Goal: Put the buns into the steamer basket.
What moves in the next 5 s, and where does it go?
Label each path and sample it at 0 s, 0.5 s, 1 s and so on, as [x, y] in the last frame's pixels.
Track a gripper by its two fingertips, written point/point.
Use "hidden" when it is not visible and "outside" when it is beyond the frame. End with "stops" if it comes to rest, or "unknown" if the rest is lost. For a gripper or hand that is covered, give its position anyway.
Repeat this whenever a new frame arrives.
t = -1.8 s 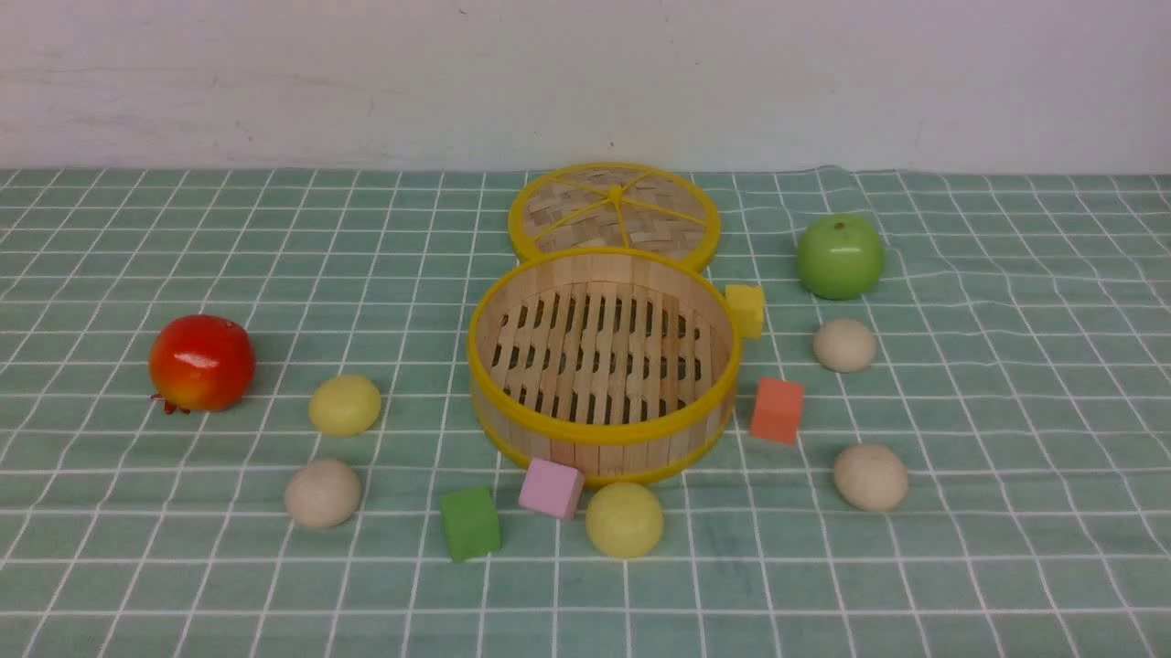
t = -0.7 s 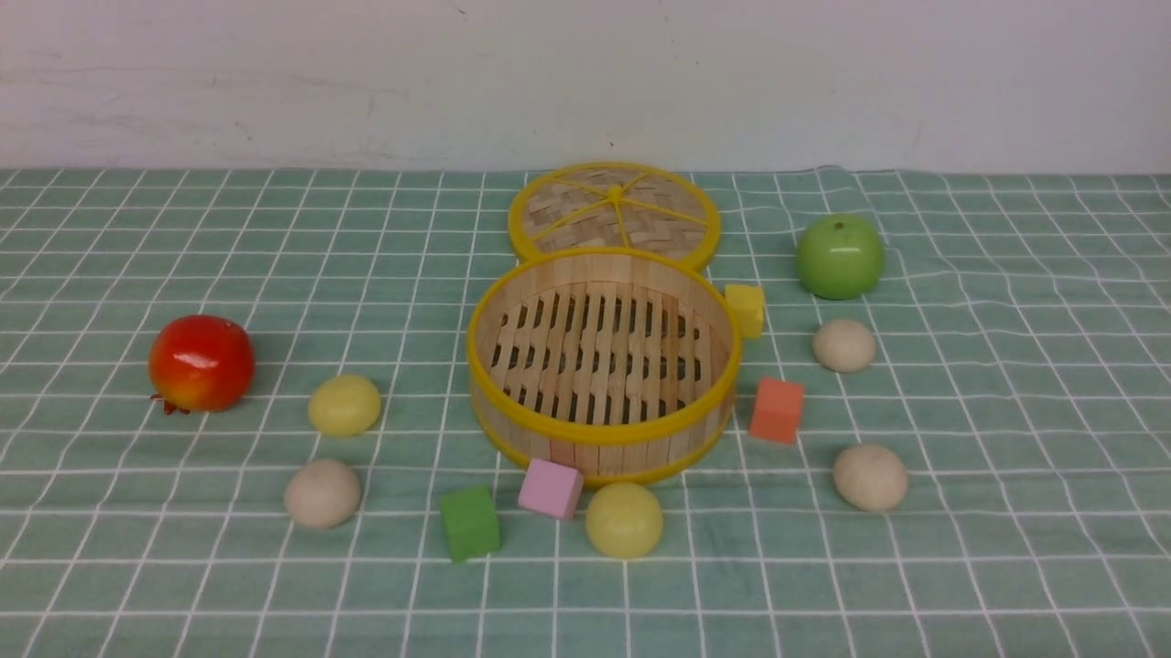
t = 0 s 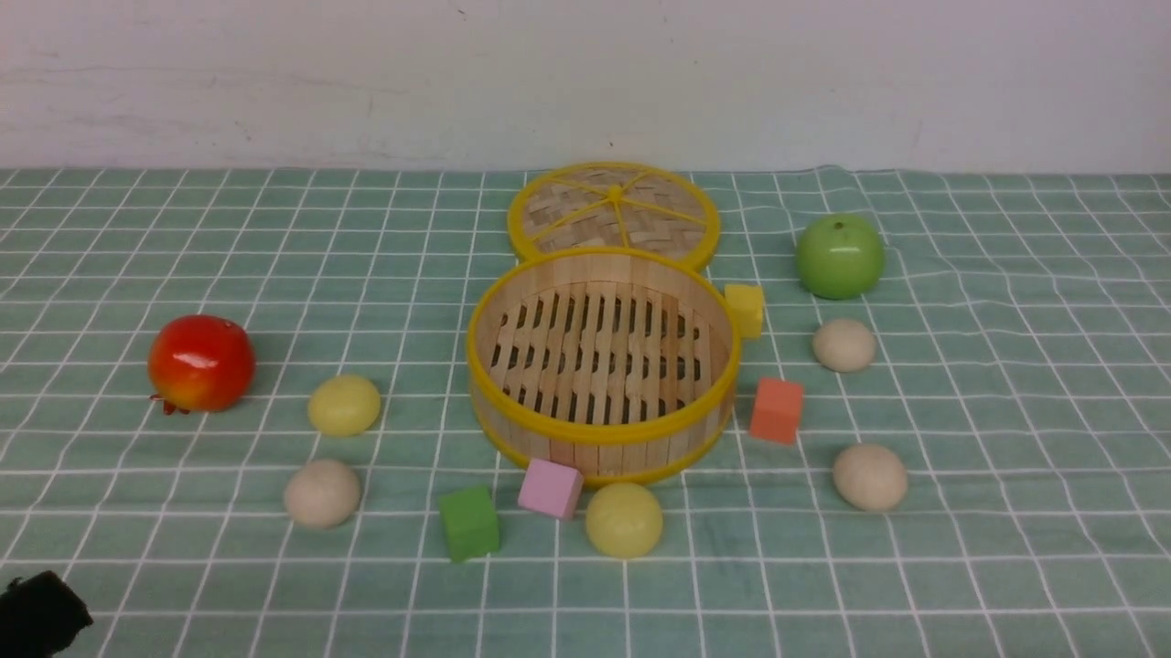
white bun: [322, 493] [322, 493] [322, 493] [322, 493] [363, 464] [466, 391] [521, 366] [546, 373] [565, 378] stops
robot's left gripper: [25, 601]/[31, 595] [221, 589]/[221, 589] [311, 480]/[313, 480] [283, 449]/[331, 444] [300, 481]/[338, 477] [355, 459]/[356, 459] [575, 330]/[576, 330] [540, 333]/[587, 338] [302, 386]/[353, 386] [317, 381]/[351, 380] [325, 392]/[357, 393]

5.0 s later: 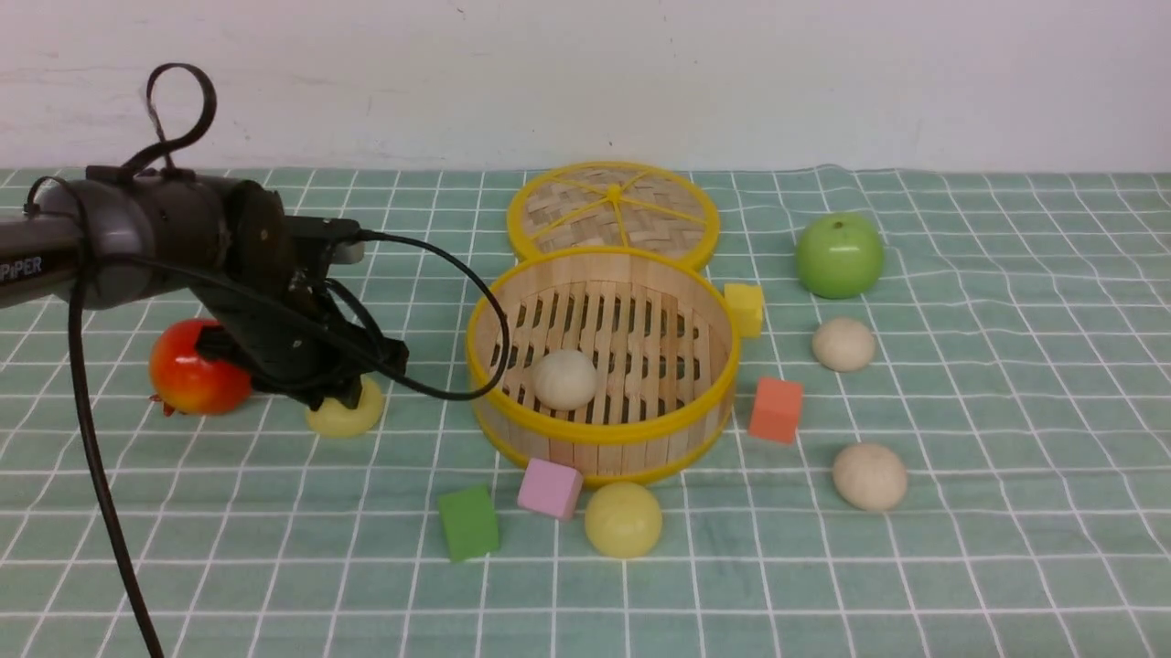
yellow bun: [344, 404] [449, 308] [527, 303] [547, 307] hidden hidden hidden [549, 307] stops
yellow bun: [624, 519] [624, 519] [624, 519] [624, 519] [624, 519] [623, 520] [620, 523] [648, 398] [640, 309] stops
robot's left gripper: [325, 392]/[357, 393] [404, 298]/[404, 298] [548, 279]/[548, 279] [520, 249]/[566, 256] [622, 474]/[625, 475] [636, 481]/[669, 499] [636, 499]/[668, 518] [680, 362]/[680, 362] [647, 285]/[650, 286] [617, 262]/[665, 281] [552, 84]/[552, 84]

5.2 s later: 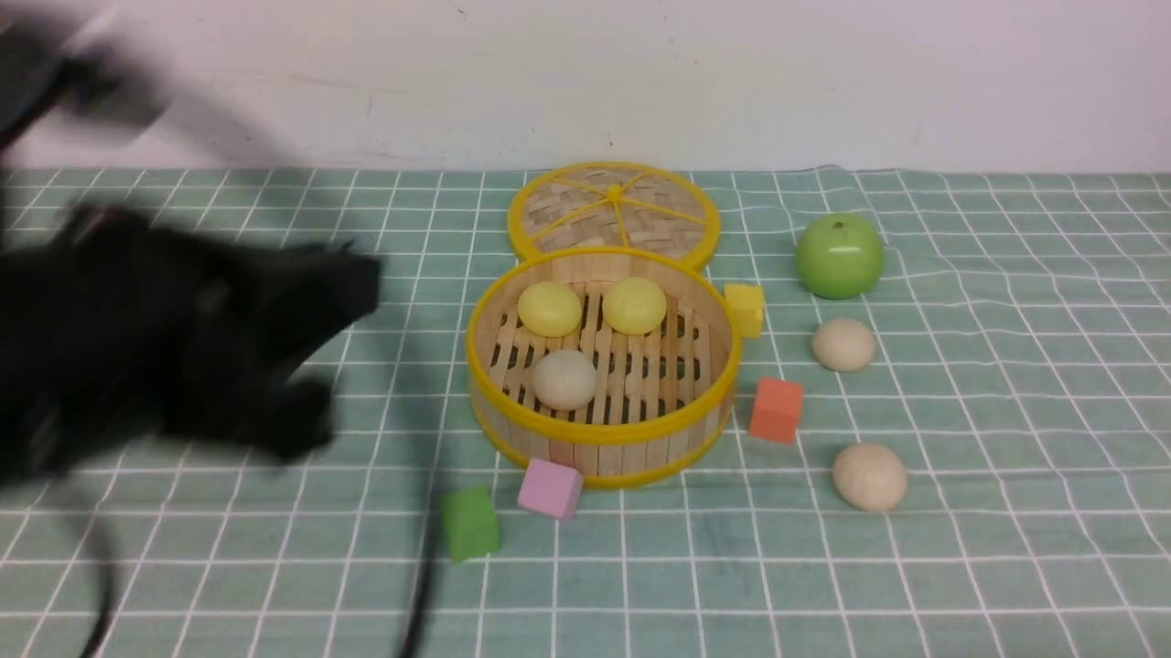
white bun: [871, 477] [871, 477] [871, 477] [871, 477] [871, 477] [871, 477] [871, 477] [829, 402] [682, 345] [671, 355] [671, 355]
robot's left gripper: [388, 252]/[388, 252] [148, 481]/[148, 481] [131, 518]/[131, 518] stops
robot's right gripper: outside outside outside [1146, 568]/[1169, 566] [932, 472]/[943, 470] [847, 453]/[890, 444] [847, 464]/[870, 458] [832, 390]/[836, 389] [676, 326]/[681, 323] [655, 319]/[707, 297] [871, 295]/[940, 276]

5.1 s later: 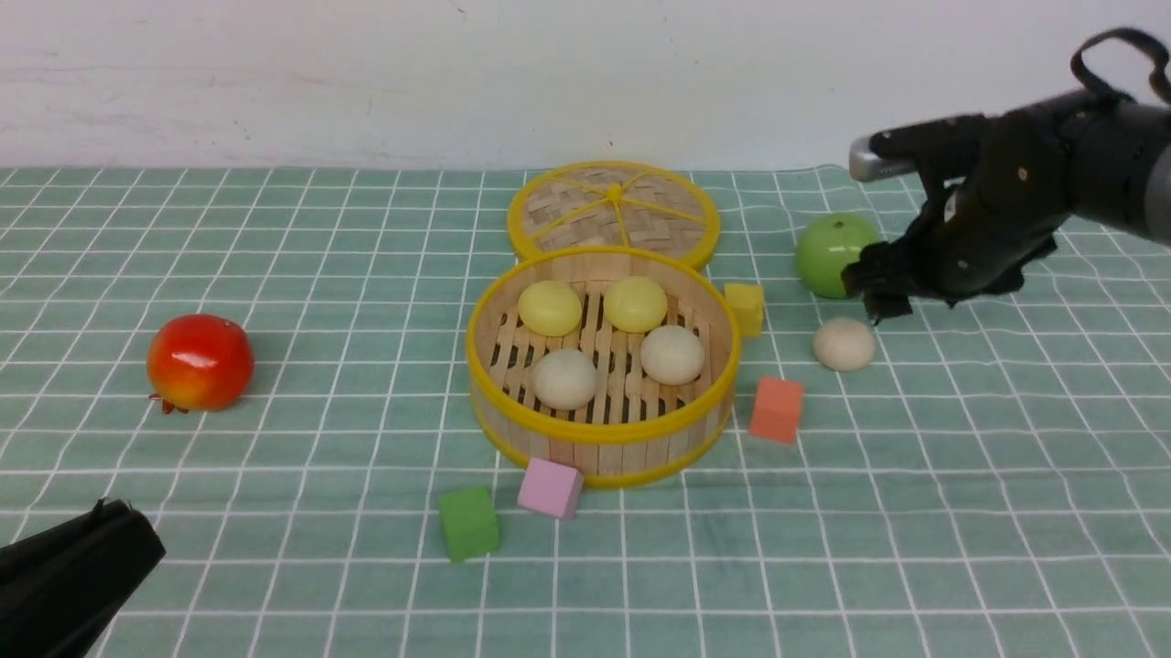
white bun: [843, 344] [843, 344] [856, 329] [800, 342] [718, 365] [637, 388] stops
robot's right gripper: [865, 307]/[934, 293] [818, 317]/[867, 313] [840, 319]/[848, 319] [708, 270]/[712, 269] [624, 348]/[628, 348] [612, 363]/[622, 361] [608, 320]/[660, 303] [940, 314]/[941, 314] [1104, 347]/[1105, 347] outside outside

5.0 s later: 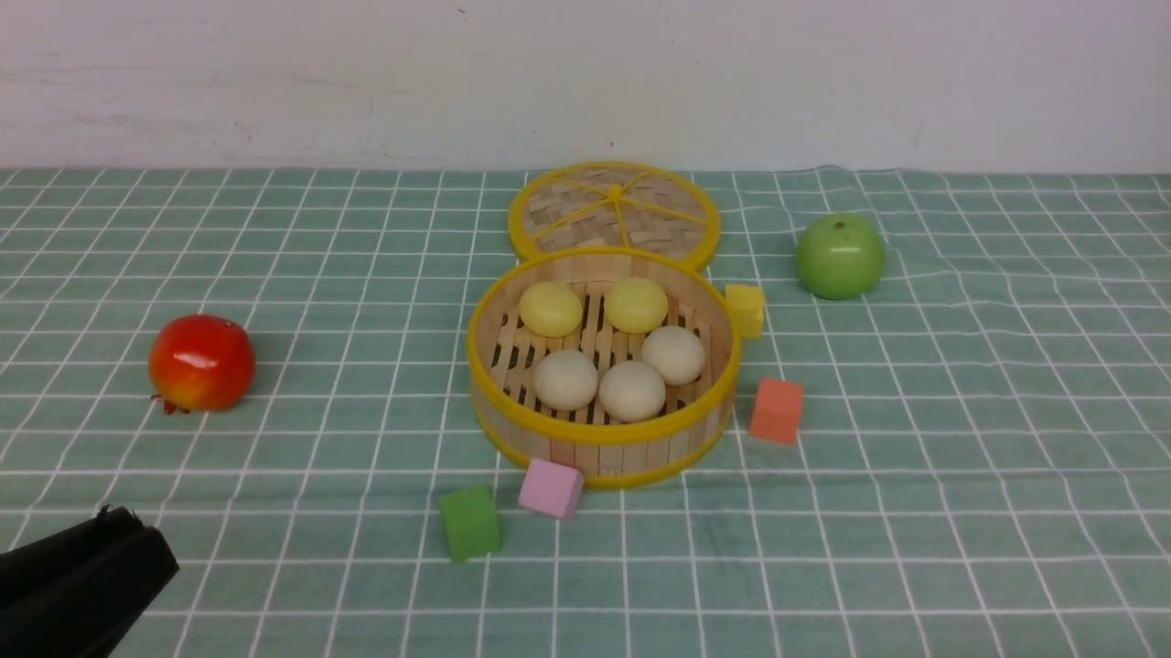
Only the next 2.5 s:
robot's left gripper: [130, 525]/[152, 540] [129, 525]/[153, 540] outside outside stops

